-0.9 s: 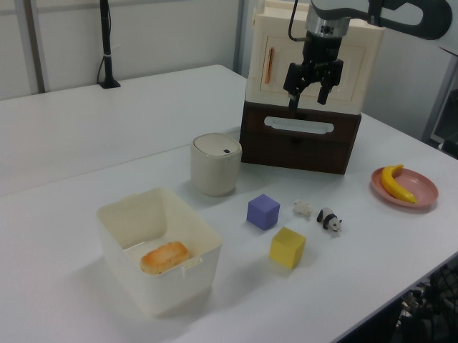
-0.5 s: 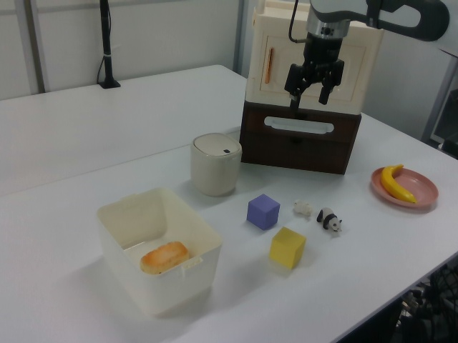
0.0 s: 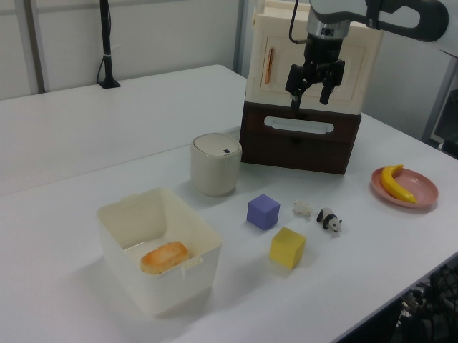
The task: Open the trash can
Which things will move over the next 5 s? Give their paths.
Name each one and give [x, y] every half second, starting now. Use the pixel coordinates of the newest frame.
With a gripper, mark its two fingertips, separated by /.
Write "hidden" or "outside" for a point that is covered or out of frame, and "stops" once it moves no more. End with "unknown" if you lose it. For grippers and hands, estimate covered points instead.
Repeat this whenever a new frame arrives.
gripper: [322, 103]/[296, 109] [323, 103]/[296, 109] [323, 103]/[296, 109] [323, 103]/[296, 109] [323, 103]/[296, 109] [322, 102]/[295, 108] [319, 103]/[293, 110] [318, 104]/[294, 110] [306, 112]/[305, 112] [288, 114]/[288, 114] [254, 126]/[254, 126]

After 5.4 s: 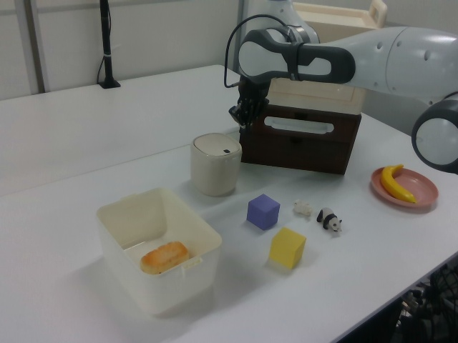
small cream trash can: [215, 164] [215, 164] [215, 164] [215, 164] [215, 164] [214, 163] [214, 159] [213, 152] stops
gripper: [244, 133]/[244, 133] [236, 140]/[236, 140] [230, 148]/[230, 148] [226, 150]/[226, 151] [226, 151]/[225, 151] [222, 140]/[221, 140] [228, 127]/[227, 127] [270, 95]/[267, 95] [322, 81]/[319, 82] [343, 81]/[320, 86] [337, 90]/[307, 97]

